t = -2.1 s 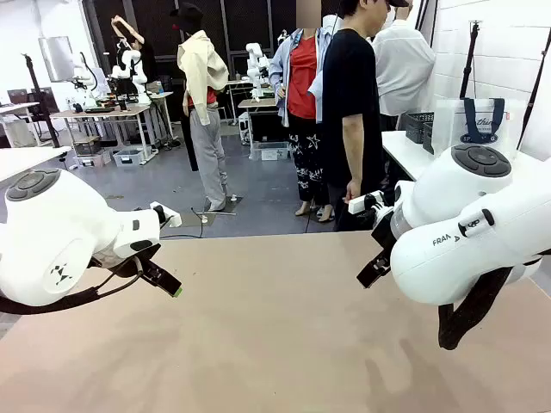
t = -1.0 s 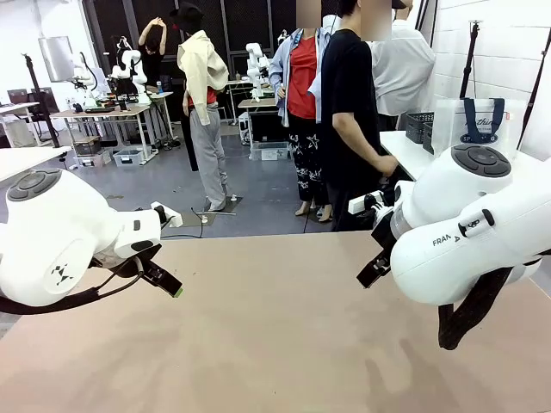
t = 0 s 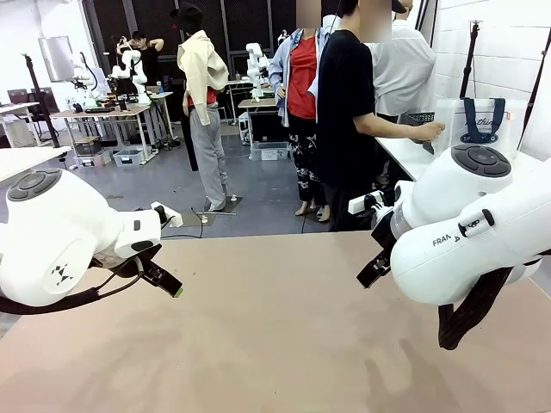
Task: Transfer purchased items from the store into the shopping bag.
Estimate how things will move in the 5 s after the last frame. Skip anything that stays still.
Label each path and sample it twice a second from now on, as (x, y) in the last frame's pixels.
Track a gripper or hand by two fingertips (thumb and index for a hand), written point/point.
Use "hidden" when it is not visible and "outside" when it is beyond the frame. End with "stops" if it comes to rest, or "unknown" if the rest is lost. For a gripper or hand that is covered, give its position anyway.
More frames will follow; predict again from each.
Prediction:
translucent shopping bag with navy handles: (478, 133) (479, 131) (471, 119) (443, 118) (405, 128) (337, 159) (297, 210) (270, 252) (271, 263) (270, 266) (270, 268)
hand on the left: (440, 124)/(445, 127) (440, 119)/(446, 121) (430, 110)/(435, 114) (393, 110)/(398, 115) (344, 117)/(350, 123) (294, 132)/(300, 143) (279, 165)/(280, 175) (267, 196)/(265, 207) (265, 211)/(262, 224) (263, 211)/(259, 225) (265, 210)/(254, 226)
hand on the right: outside outside (376, 155)/(380, 163) (370, 164)/(371, 172) (361, 178)/(356, 186) outside (329, 175)/(324, 192) (304, 168)/(300, 192) (281, 164)/(287, 183) (283, 162)/(293, 179) (317, 166)/(325, 187)
robot's left gripper: (179, 294)/(152, 277) (179, 294)/(152, 277) (179, 294)/(152, 277) (179, 294)/(152, 277) (179, 294)/(152, 277) (186, 297)/(160, 282) (186, 281)/(161, 269) (188, 288)/(163, 275) (187, 285)/(163, 274) (176, 252)/(156, 248) (188, 212)/(167, 208)
robot's right gripper: (391, 264)/(363, 285) (391, 264)/(363, 285) (391, 264)/(363, 285) (391, 264)/(363, 285) (391, 264)/(363, 285) (393, 247)/(364, 269) (393, 230)/(366, 255) (394, 231)/(367, 256) (377, 239)/(350, 262) (378, 215)/(351, 233) (376, 173)/(349, 189)

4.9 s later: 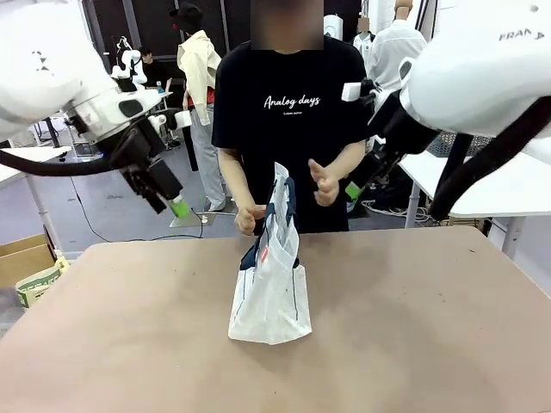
hand on the left: (265, 208)/(254, 225) (264, 217)/(256, 230) (263, 226)/(257, 234) (263, 226)/(258, 234) (266, 226)/(262, 235) outside (362, 220)/(356, 229) (379, 214)/(373, 223) (388, 216)/(379, 223) (395, 220)/(380, 225) (413, 178)/(400, 189)
hand on the right: (311, 161)/(319, 182) (341, 188)/(347, 203) (371, 214)/(375, 225) (373, 214)/(374, 222) (353, 184)/(355, 191) outside outside (405, 132)/(405, 140) (419, 130)/(417, 143) (437, 127)/(432, 147) (431, 124)/(429, 140)
robot's left gripper: (182, 220)/(162, 216) (200, 203)/(177, 200) (205, 204)/(179, 202) (239, 189)/(203, 194) (244, 188)/(208, 194) (261, 197)/(222, 204) (269, 204)/(228, 211) (270, 208)/(229, 215) (276, 212)/(235, 219) (283, 220)/(242, 226) (286, 222)/(246, 228)
robot's right gripper: (377, 180)/(350, 197) (375, 165)/(347, 182) (375, 168)/(345, 180) (360, 161)/(325, 164) (356, 158)/(321, 161) (341, 180)/(305, 178) (323, 183)/(288, 177) (321, 182)/(286, 176) (317, 193)/(282, 186) (315, 200)/(280, 192) (316, 204)/(281, 196)

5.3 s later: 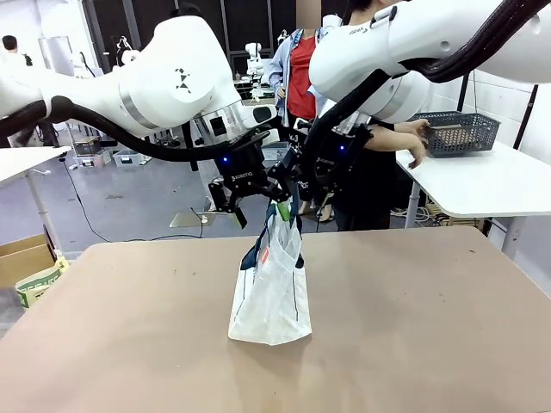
translucent shopping bag with navy handles: (270, 268) (270, 268) (270, 262) (270, 262) (271, 260) (276, 251) (271, 242) (262, 234) (257, 235) stops
gray plastic basket: (459, 133) (453, 127) (449, 134) (443, 150) (435, 166) (418, 185) (410, 208) (408, 236) (409, 260) (409, 268) (408, 269)
brown spiral notebook: (455, 135) (449, 129) (445, 136) (438, 150) (429, 165) (414, 183) (407, 204) (404, 231) (403, 255) (403, 263) (403, 264)
white marker: hidden hidden hidden hidden hidden hidden hidden (417, 262) (415, 275) (413, 285) (413, 286)
yellow and black utility knife: hidden hidden hidden hidden hidden (417, 219) (415, 237) (411, 271) (409, 299) (410, 308) (410, 309)
hand on the left: (424, 152)/(412, 167) (429, 115)/(440, 139) (416, 135)/(426, 149) (401, 142)/(411, 160) (385, 150)/(395, 171) (366, 158)/(370, 183) (359, 170)/(359, 198) (354, 190)/(352, 217) (349, 210)/(346, 235) (347, 208)/(341, 232) (345, 194)/(333, 217)
hand on the right: (428, 122)/(427, 136) outside outside outside (401, 135)/(398, 148) (395, 149)/(387, 164) (397, 165)/(382, 182) (395, 185)/(378, 203) (392, 201)/(375, 221) (392, 211)/(385, 226) (392, 218)/(402, 226)
robot's left gripper: (287, 220)/(247, 227) (281, 220)/(241, 226) (271, 226)/(245, 229) (262, 229)/(255, 230) (258, 231)/(257, 231) (244, 228)/(244, 228) (224, 231)/(223, 231) (191, 225)/(190, 225) (196, 234)/(196, 234) stops
robot's right gripper: (317, 206)/(282, 198) (315, 207)/(280, 198) (303, 208)/(282, 203) (292, 208)/(288, 207) (289, 210)/(288, 210) (298, 209)/(297, 209) (318, 199)/(318, 199) (336, 197)/(336, 197) (320, 213)/(320, 213) stops

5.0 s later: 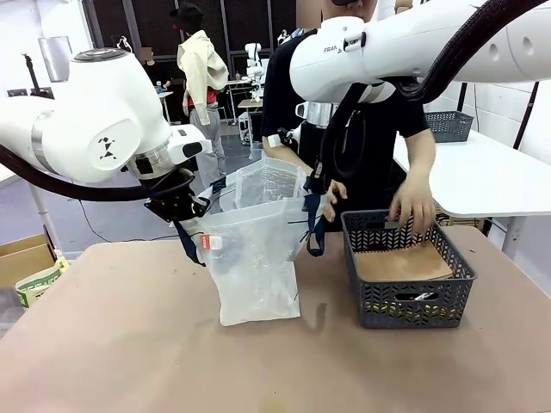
brown spiral notebook: (403, 264) (402, 262) (432, 222) (456, 179) (363, 151) (269, 123) (241, 138) (244, 213) (251, 277) stops
black stapler: hidden hidden (376, 260) (376, 260) (300, 195) (223, 130) (207, 110) (217, 116) (231, 154) (237, 196) hidden
hand on the left: (345, 194)/(333, 217) (361, 182)/(362, 194) (379, 212)/(369, 230) (391, 244)/(375, 274) (313, 192)/(298, 206) (234, 140)/(220, 138) (212, 119)/(201, 108) (223, 112)/(210, 111) (241, 146)/(224, 155) (268, 163)/(262, 163) (357, 203)/(357, 212)
hand on the right: (392, 218)/(402, 226) (405, 259)/(418, 263) (429, 183)/(443, 188) (448, 167)/(457, 161) (371, 148)/(375, 147) (295, 129)/(292, 134) (268, 134)/(268, 140) (259, 129)/(257, 140) (255, 120)/(250, 135) outside (385, 262)/(421, 268)

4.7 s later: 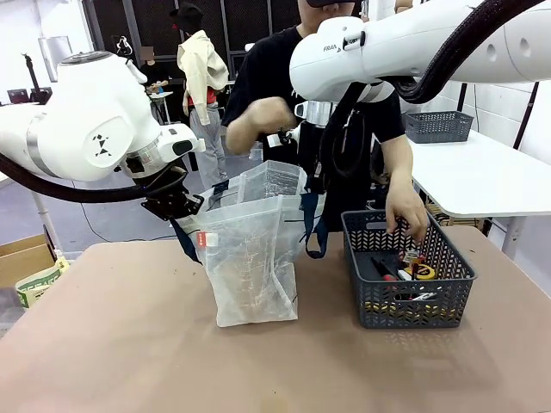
red and black utility knife: (387, 275) (386, 275) (385, 276) (382, 261) (362, 204) hidden (244, 192) (259, 255) (271, 306) stops
white marker: (413, 286) (413, 286) (411, 285) (414, 252) (417, 199) (344, 129) (281, 117) (262, 135) (246, 150) hidden hidden
black scissors: (409, 282) (409, 282) (409, 282) (426, 258) (435, 198) (346, 98) (269, 75) (235, 78) (210, 83) (223, 96) (240, 163)
black pen with red cap: (415, 272) hidden hidden (438, 244) (442, 196) (388, 123) hidden hidden (238, 123) hidden hidden
hand on the left: (292, 126)/(296, 121) (380, 236)/(377, 249) (388, 274)/(378, 282) (385, 254)/(381, 269) (364, 200)/(362, 217) (290, 161)/(283, 172) (239, 145)/(227, 157) (216, 104)/(213, 109) (200, 74)/(205, 72) (213, 86)/(218, 86) (237, 138)/(245, 140)
hand on the right: (390, 231)/(411, 234) (386, 273)/(424, 280) (398, 276)/(421, 281) (411, 257)/(432, 254) (419, 201)/(437, 200) (340, 107)/(341, 121) (267, 92)/(273, 106) (242, 110)/(256, 126) (224, 130)/(245, 148) (232, 161)/(252, 178) (254, 151)/(267, 162)

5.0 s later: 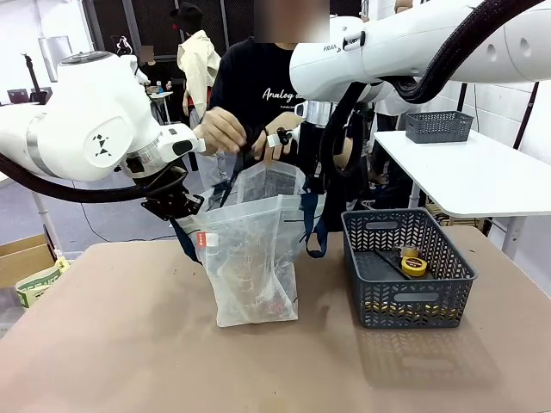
black scissors: (240, 163) (255, 206) hidden hidden hidden hidden hidden hidden hidden hidden hidden
yellow tape roll: (414, 266) (414, 266) (414, 266) (414, 266) hidden hidden (416, 202) (426, 140) (409, 151) (382, 146) hidden
small amber tape roll: (409, 254) (409, 254) (409, 254) hidden hidden hidden hidden (417, 146) (403, 155) hidden hidden
yellow and black utility knife: (410, 309) (410, 309) (410, 309) (410, 309) (411, 305) (403, 260) (389, 219) (380, 222) (377, 244) (372, 208) (287, 142)
black pencil: (393, 265) (393, 265) (393, 265) hidden hidden (376, 265) (377, 263) (377, 263) (377, 263) hidden hidden
hand on the left: (237, 138)/(245, 140) (257, 186)/(252, 197) (296, 120)/(305, 114) (389, 249)/(387, 263) (413, 290)/(407, 302) (406, 255)/(400, 268) (396, 221)/(390, 239) (400, 225)/(397, 244) (398, 247)/(394, 261) (387, 206)/(379, 218) (290, 137)/(290, 150)
hand on the right: (254, 151)/(267, 162) (335, 158)/(343, 165) (382, 201)/(402, 211) (401, 250)/(419, 262) (402, 260)/(417, 270) (400, 242)/(413, 256) (413, 189)/(417, 208) (424, 131)/(415, 148) (417, 143)/(405, 162) (395, 137)/(382, 160) (351, 139)/(345, 157)

